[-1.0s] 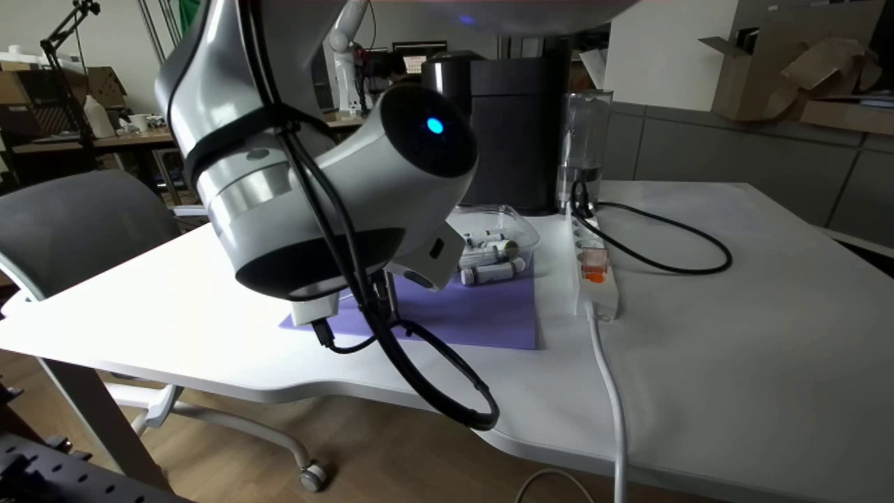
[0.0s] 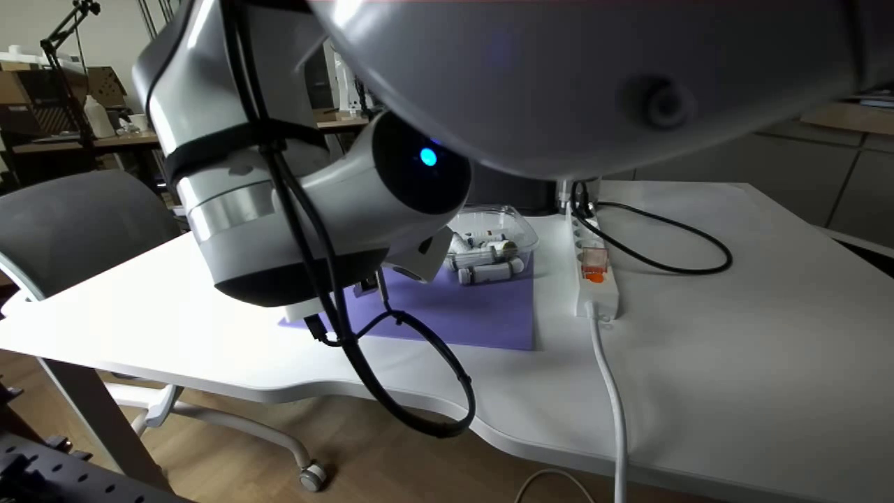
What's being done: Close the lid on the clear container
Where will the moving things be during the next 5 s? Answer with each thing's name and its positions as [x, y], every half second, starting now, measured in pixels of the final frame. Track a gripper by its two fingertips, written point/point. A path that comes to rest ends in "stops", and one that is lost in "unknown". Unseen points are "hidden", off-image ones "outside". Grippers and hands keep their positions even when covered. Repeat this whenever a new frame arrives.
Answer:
clear plastic container lid: hidden hidden hidden [405, 194] [405, 194] [405, 194] [406, 194] [414, 190] [434, 186] [454, 195] [469, 212]
gripper: [357, 279]/[339, 224] [366, 263]/[347, 207] [409, 248]/[390, 191] [401, 208]/[382, 150] [383, 155]/[365, 99] [389, 148]/[375, 99] [382, 158]/[370, 115] [399, 173]/[390, 131] [432, 163]/[422, 122] [464, 153]/[453, 113] [475, 188]/[465, 150]

